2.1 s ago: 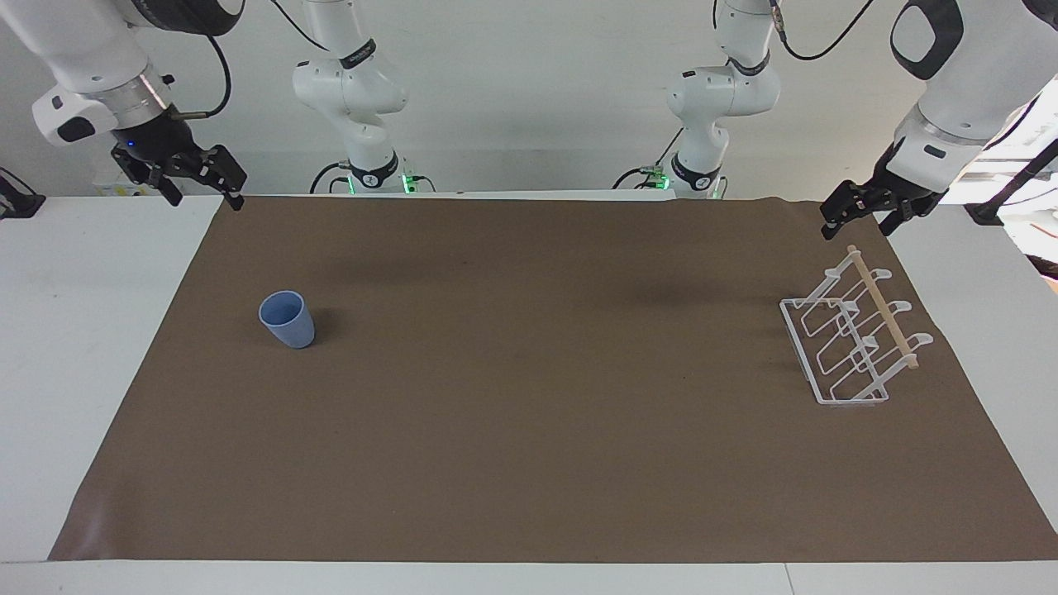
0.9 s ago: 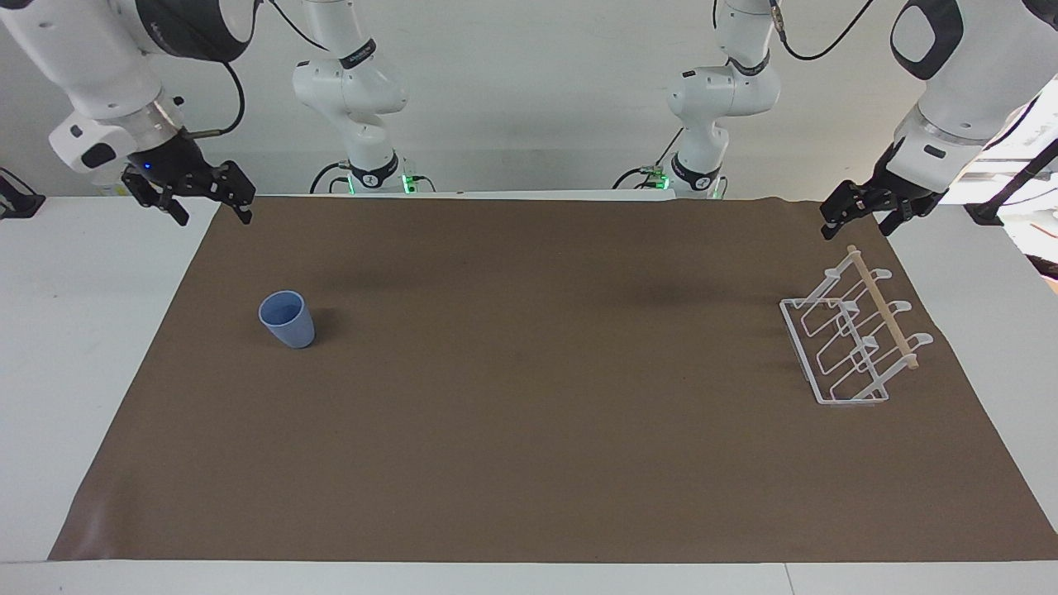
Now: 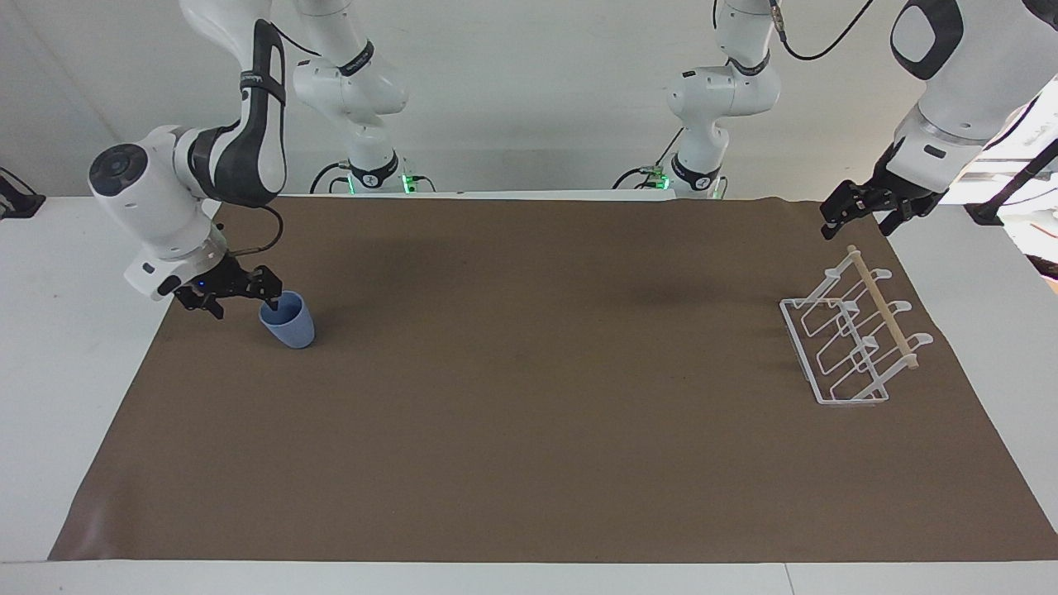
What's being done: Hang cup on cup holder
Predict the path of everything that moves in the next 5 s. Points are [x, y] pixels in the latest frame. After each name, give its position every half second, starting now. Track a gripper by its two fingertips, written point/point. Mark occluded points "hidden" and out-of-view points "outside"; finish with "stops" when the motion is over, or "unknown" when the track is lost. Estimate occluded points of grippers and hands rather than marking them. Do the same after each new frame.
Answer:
blue cup: [288, 319] [288, 319] [300, 312] [364, 287] [470, 258] [565, 243] [615, 240] [612, 241] [610, 241] [614, 242] [650, 251]
robot's left gripper: [831, 233]/[885, 229] [829, 232]/[883, 228] [825, 226]/[878, 220] [807, 234]/[851, 219] [734, 256]/[748, 222] [683, 243]/[670, 202] [642, 255]/[632, 212] [636, 272]/[625, 229] [619, 277]/[614, 245] [619, 277]/[615, 245] [655, 283]/[651, 251]
robot's right gripper: [224, 315]/[274, 307] [243, 323]/[282, 315] [269, 321]/[272, 320] [344, 277]/[345, 276] [444, 249]/[445, 248] [553, 251]/[555, 250] [597, 245]/[599, 244] [595, 247]/[597, 246] [595, 246]/[597, 246] [594, 247]/[598, 246] [467, 260]/[492, 252]

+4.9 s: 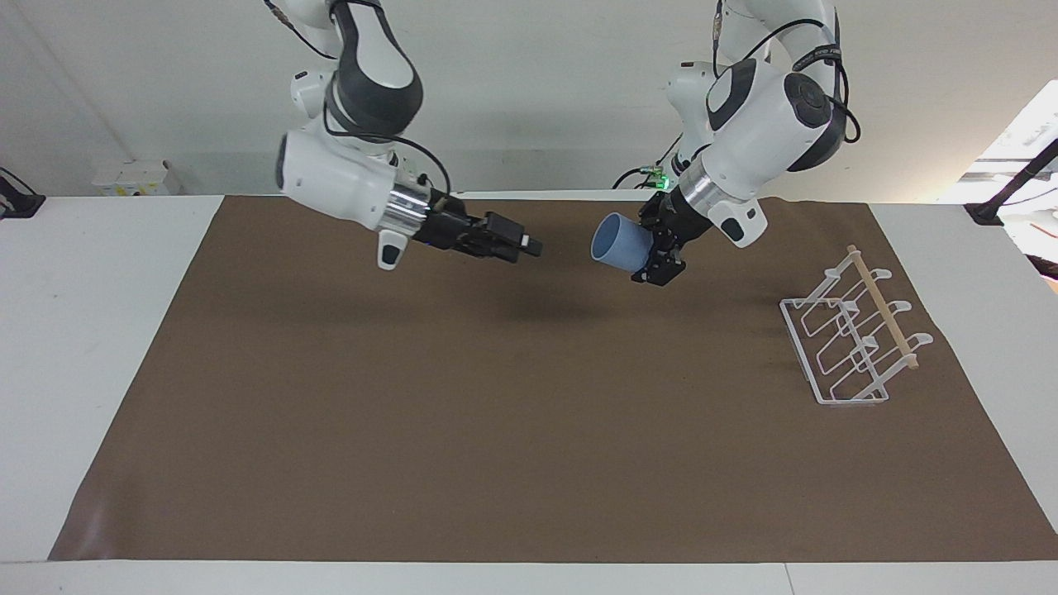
blue cup: [627, 245] [715, 271] [792, 303] [860, 309] [891, 316] [878, 324] [873, 329] [850, 359] stops
robot's left gripper: [636, 279]/[633, 247] [740, 295]/[735, 263] [821, 323]/[817, 288] [899, 324]/[886, 286] [935, 326]/[914, 290] [922, 334]/[902, 300] [916, 338]/[897, 305] [935, 347]/[905, 303] [950, 325]/[920, 277] [946, 316]/[945, 263] [904, 301]/[933, 262]
robot's right gripper: [523, 257]/[543, 251] [355, 241]/[392, 235] [222, 203]/[281, 209] [196, 210]/[256, 216] stops

